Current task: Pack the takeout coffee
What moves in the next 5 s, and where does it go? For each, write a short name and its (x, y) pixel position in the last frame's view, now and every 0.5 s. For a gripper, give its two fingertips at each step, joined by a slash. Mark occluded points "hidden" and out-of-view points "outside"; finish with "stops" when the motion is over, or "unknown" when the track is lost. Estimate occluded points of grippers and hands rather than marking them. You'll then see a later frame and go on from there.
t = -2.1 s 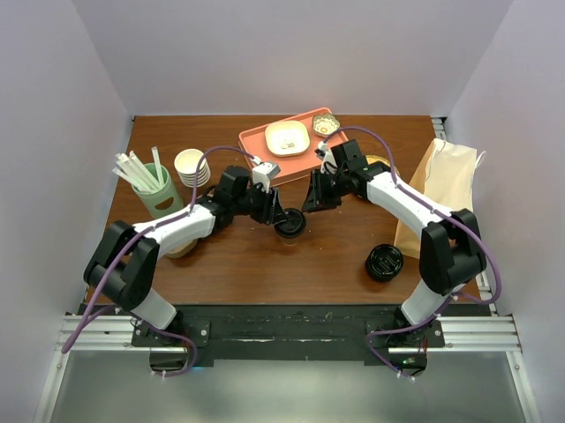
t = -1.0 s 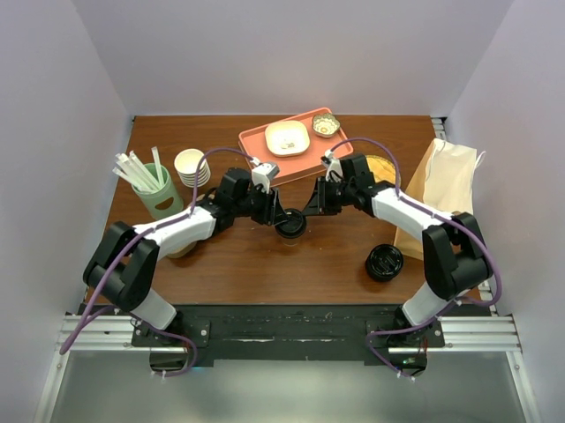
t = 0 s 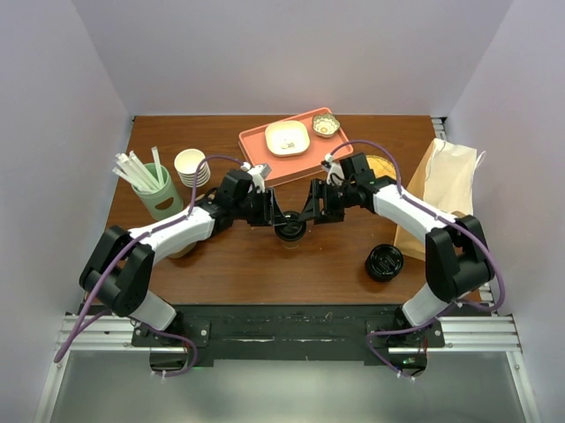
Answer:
robot's left gripper: (276, 223)/(284, 224) (276, 226)/(284, 226) (267, 230)/(281, 230) (265, 231)/(273, 232) (266, 232)/(272, 233) (266, 236)/(272, 236) (260, 218)/(270, 218) (263, 220)/(271, 221) (264, 226)/(271, 228) (265, 228)/(271, 229) (266, 231)/(273, 232)
robot's right gripper: (299, 220)/(313, 223) (292, 226)/(303, 227) (291, 228)/(300, 229) stops

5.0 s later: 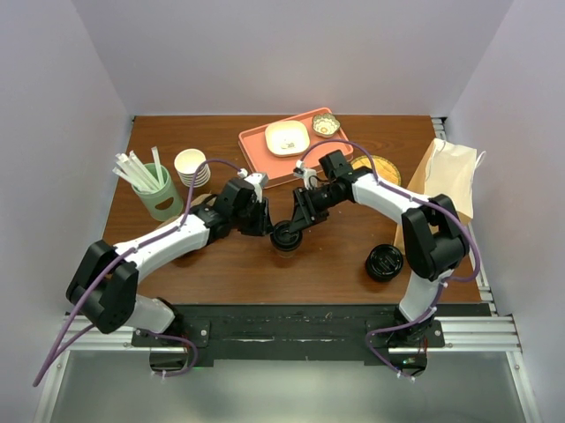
coffee cup with black lid: (286, 239) (290, 241) (293, 246) (288, 245) (288, 244) (290, 244) (290, 244) (290, 244) (290, 244) (295, 229) (305, 205)
robot's left gripper: (266, 231)/(273, 232) (264, 236)/(273, 237) (269, 233)/(281, 234) (260, 234)/(272, 236) (261, 232)/(273, 234) (264, 231)/(276, 233) (254, 216)/(266, 217) (222, 218)/(250, 219) (209, 222)/(238, 223) stops
robot's right gripper: (290, 231)/(298, 230) (288, 229)/(302, 227) (289, 217)/(306, 213) (297, 214)/(314, 211) (286, 233)/(305, 228) (287, 238)/(304, 234) (290, 237)/(309, 233) (289, 232)/(312, 226) (277, 243)/(304, 233) (281, 236)/(304, 227) (298, 198)/(321, 196)

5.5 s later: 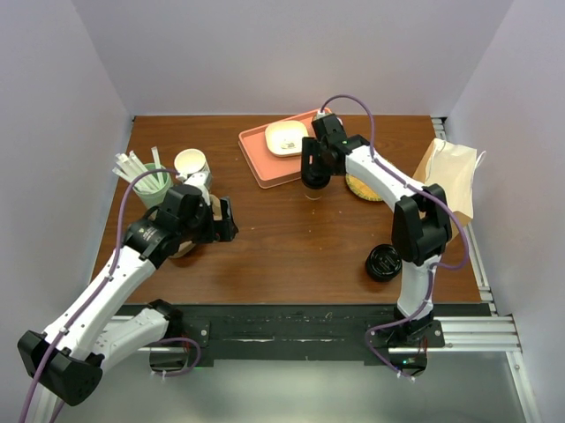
brown paper bag: (436, 199) (436, 199) (436, 199) (436, 199) (436, 199) (436, 199) (424, 176) (376, 158) (322, 200) (305, 217) (295, 227)
robot's left gripper: (206, 230)/(236, 230) (204, 228)/(234, 227) (211, 225)/(239, 223) (210, 225)/(237, 223) (213, 226)/(239, 225) (213, 225)/(240, 224) (209, 216)/(236, 215) (186, 207)/(217, 203) (172, 214)/(204, 206) (177, 223)/(207, 213) (172, 226)/(200, 214)
robot's right gripper: (305, 172)/(329, 173) (305, 152)/(332, 154) (393, 141)/(428, 145) (405, 156)/(437, 159) (425, 147)/(462, 153) (418, 170)/(439, 173) (434, 143)/(434, 143) (362, 134)/(362, 134) (317, 183)/(317, 183) (289, 227)/(289, 227) (287, 233)/(287, 232)

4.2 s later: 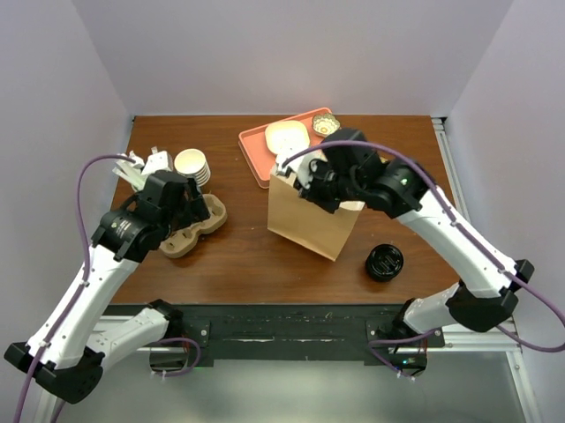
brown paper bag: (315, 207) (300, 223) (292, 228) stops
robot's left gripper: (171, 216)/(203, 206) (175, 226)/(205, 214) (170, 225)/(197, 212) (171, 218)/(197, 205) (186, 225)/(206, 216) (184, 225)/(203, 215) (180, 222)/(197, 213) (182, 227)/(197, 219) stops
robot's right gripper: (308, 196)/(308, 196) (290, 229)/(290, 229) (287, 235)/(287, 229) (284, 232)/(292, 203) (328, 186)/(350, 166) (317, 186)/(341, 168) (319, 189)/(344, 170) (312, 189)/(336, 170) (309, 190)/(334, 171) stops

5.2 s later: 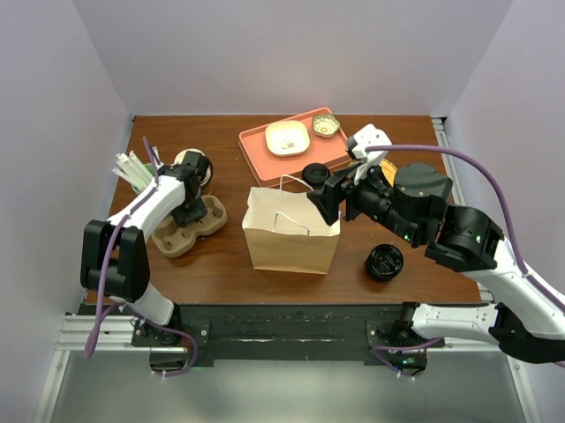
robot's left gripper: (183, 225)/(194, 220) (181, 226)/(195, 220) (183, 227)/(197, 220) (184, 227)/(195, 222) (184, 222)/(188, 220) (179, 227)/(196, 220) (183, 227)/(193, 223) (182, 226)/(192, 222) (182, 229)/(193, 226) (182, 211)/(195, 211) (195, 218)/(204, 223)
robot's right gripper: (308, 192)/(332, 172) (306, 193)/(330, 173) (307, 192)/(331, 172) (307, 192)/(331, 173) (307, 193)/(331, 174) (306, 193)/(330, 174) (306, 193)/(330, 174) (305, 194)/(329, 175) (304, 195)/(328, 176) (302, 196)/(325, 177) (295, 195)/(317, 174)

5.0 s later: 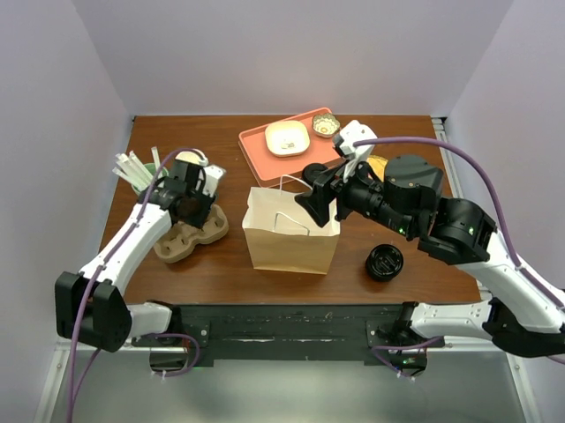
cardboard cup carrier: (191, 233) (191, 233) (191, 233) (191, 233) (190, 233) (188, 232) (187, 232) (187, 229) (191, 213) (194, 234) (199, 239)
robot's left gripper: (194, 216)/(203, 221) (193, 220)/(200, 228) (188, 223)/(195, 232) (190, 223)/(196, 233) (189, 222)/(196, 233) (187, 217)/(195, 228) (185, 219)/(193, 230) (186, 222)/(194, 232) (190, 205)/(196, 212) (193, 228)/(199, 234) (195, 233)/(203, 240)
robot's right gripper: (296, 196)/(318, 175) (294, 198)/(315, 175) (293, 198)/(315, 174) (291, 196)/(313, 172) (291, 196)/(313, 172) (286, 195)/(307, 171) (282, 193)/(303, 168) (279, 195)/(299, 170) (279, 195)/(299, 169) (283, 195)/(303, 169) (289, 198)/(309, 173)

